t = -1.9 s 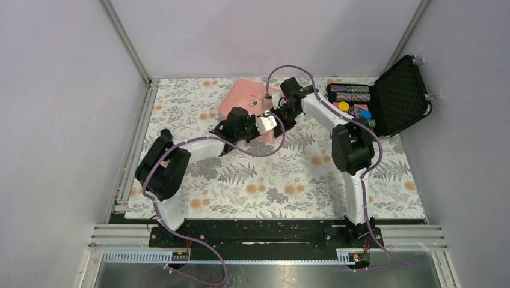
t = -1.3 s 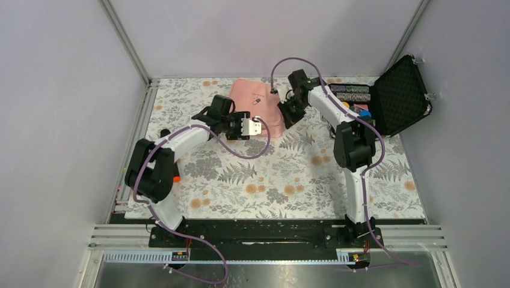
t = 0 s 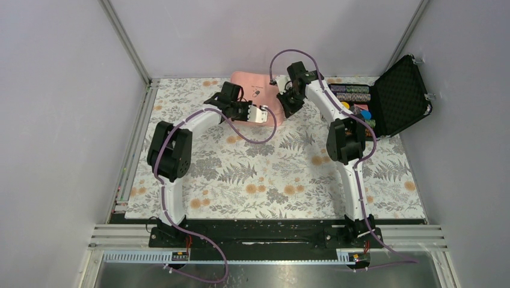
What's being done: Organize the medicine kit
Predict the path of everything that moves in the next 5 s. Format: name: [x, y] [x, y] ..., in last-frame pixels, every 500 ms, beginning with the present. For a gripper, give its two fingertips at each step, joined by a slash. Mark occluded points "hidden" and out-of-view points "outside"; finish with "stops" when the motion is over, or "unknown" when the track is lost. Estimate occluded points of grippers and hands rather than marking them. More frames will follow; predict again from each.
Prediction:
pink zippered medicine case: [257, 99] [250, 108] [245, 126] [248, 127] [248, 122] [247, 118] [246, 124] [245, 124] [243, 123] [243, 119] [245, 114]
robot's left gripper: [247, 112]/[246, 114] [245, 123]/[245, 125] [248, 144]/[249, 145] [225, 138]/[223, 153] [226, 136]/[224, 147] [244, 144]/[243, 149] [255, 140]/[257, 152] [266, 128]/[277, 137] [271, 125]/[271, 126] [264, 122]/[265, 122] [263, 123]/[264, 123]
robot's right gripper: [287, 117]/[287, 117] [281, 115]/[282, 115] [280, 128]/[280, 128] [284, 127]/[284, 127] [284, 121]/[284, 121] [281, 108]/[281, 108] [278, 108]/[278, 108] [278, 108]/[278, 108] [281, 109]/[281, 109] [286, 116]/[286, 116] [283, 121]/[283, 121]

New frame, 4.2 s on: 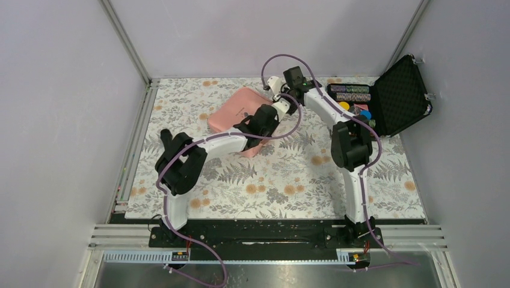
pink zippered medicine case: [242, 121] [244, 116] [248, 112] [251, 113] [254, 113] [259, 109] [255, 111] [250, 116] [246, 120] [242, 123] [234, 119]
robot's left gripper: [268, 124]/[268, 124] [264, 122]/[265, 122] [262, 123]/[263, 124] [253, 121]/[263, 130] [222, 106]/[224, 129] [233, 108]/[228, 125] [242, 123]/[241, 124] [245, 143]/[245, 152] [251, 147]/[251, 157] [261, 144]/[261, 145] [253, 130]/[254, 131]
robot's right gripper: [285, 113]/[285, 113] [284, 117]/[284, 117] [286, 127]/[286, 127] [283, 133]/[283, 133] [290, 131]/[290, 131] [298, 115]/[298, 115] [297, 110]/[297, 110] [272, 107]/[272, 107] [266, 109]/[266, 109] [275, 107]/[275, 107] [281, 137]/[281, 137]

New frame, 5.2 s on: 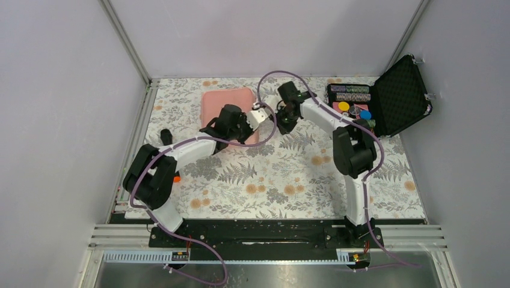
pink zippered medicine case: [229, 117] [243, 138] [246, 144] [242, 144] [238, 145] [238, 145] [239, 144] [243, 141] [242, 130] [240, 126] [238, 125]
robot's left gripper: [253, 132]/[253, 133] [246, 166]/[246, 167] [244, 172]/[243, 174] [243, 172]/[243, 174] [243, 171]/[243, 172] [243, 170]/[243, 171] [244, 170]/[244, 171] [247, 163]/[248, 164] [251, 148]/[252, 149] [248, 140]/[253, 146] [210, 76]/[233, 83]
robot's right gripper: [282, 134]/[283, 133] [277, 123]/[286, 108] [281, 137]/[282, 125] [275, 133]/[275, 131] [273, 133]/[273, 133] [272, 137]/[272, 137] [269, 146]/[269, 146] [264, 165]/[264, 165] [261, 171]/[261, 171] [262, 163]/[266, 161] [276, 125]/[290, 117]

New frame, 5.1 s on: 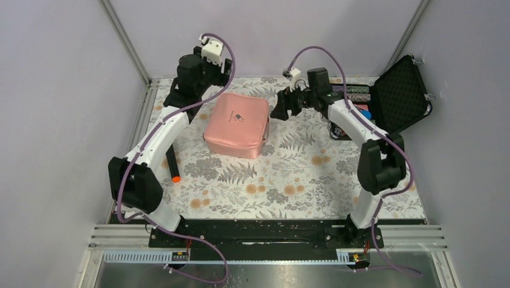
pink zippered medicine case: [237, 125] [237, 126] [237, 126] [237, 125] [239, 126] [241, 127] [244, 125] [246, 119] [243, 117] [245, 111] [246, 106]
robot's left gripper: [213, 62]/[231, 69] [224, 123]/[233, 141] [221, 118]/[233, 134] [221, 116]/[234, 132] [224, 118]/[231, 137] [230, 132]/[232, 152] [246, 143]/[246, 152] [253, 138]/[254, 140] [253, 136]/[254, 138] [238, 106]/[248, 121] [234, 70]/[250, 77]
robot's right gripper: [271, 116]/[280, 109] [272, 147]/[273, 138] [264, 143]/[265, 136] [262, 139]/[262, 139] [262, 132]/[262, 132] [267, 143]/[267, 143] [269, 143]/[269, 143] [271, 146]/[271, 146] [263, 145]/[263, 145] [269, 136]/[269, 136] [279, 117]/[279, 117]

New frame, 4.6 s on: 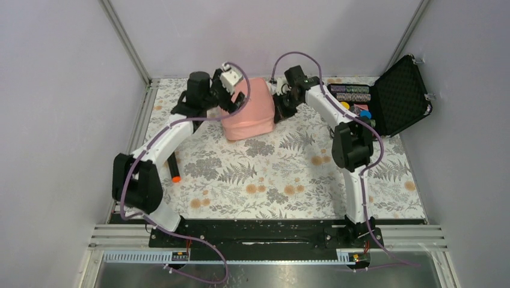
pink zippered medicine case: [246, 108] [246, 106] [240, 120] [241, 125] [239, 126] [239, 126] [243, 126] [241, 124] [236, 122] [234, 126] [234, 132]
robot's left gripper: [232, 87]/[245, 102] [231, 75]/[246, 79] [214, 107]/[223, 107] [213, 121]/[222, 136] [248, 136]/[249, 150] [255, 143]/[255, 144] [257, 145]/[258, 147] [259, 145]/[260, 147] [254, 132]/[255, 134] [247, 144]/[247, 147] [247, 158]/[246, 160]
robot's right gripper: [274, 123]/[274, 123] [279, 117]/[279, 117] [280, 112]/[280, 112] [275, 111]/[275, 111] [275, 110]/[275, 110] [275, 111]/[275, 111] [280, 116]/[280, 116] [284, 124]/[284, 124] [280, 166]/[280, 166] [282, 140]/[286, 130] [272, 136]/[274, 123]

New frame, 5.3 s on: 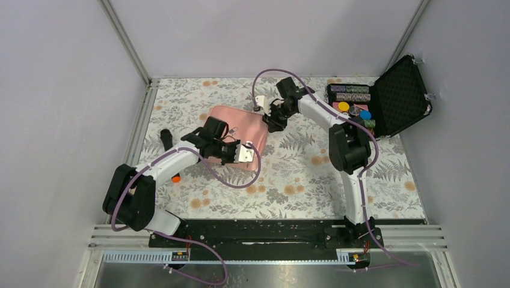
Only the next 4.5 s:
pink zippered medicine case: [234, 137] [233, 137] [230, 137] [227, 137] [223, 141] [224, 145] [225, 147] [225, 147] [229, 143] [238, 134]
robot's left gripper: [246, 159]/[246, 161] [243, 159]/[243, 161] [240, 150]/[239, 153] [236, 155]/[235, 158] [232, 159]/[232, 161] [235, 155]/[235, 155] [233, 160]/[231, 168] [232, 161]/[230, 171] [240, 163]/[240, 167] [244, 146]/[244, 147]
robot's right gripper: [269, 132]/[270, 128] [269, 138]/[269, 138] [267, 143]/[268, 132] [260, 133]/[262, 123] [259, 136]/[260, 127] [257, 135]/[257, 135] [263, 144]/[263, 144] [261, 145]/[261, 145] [264, 147]/[264, 147] [259, 184]/[259, 184]

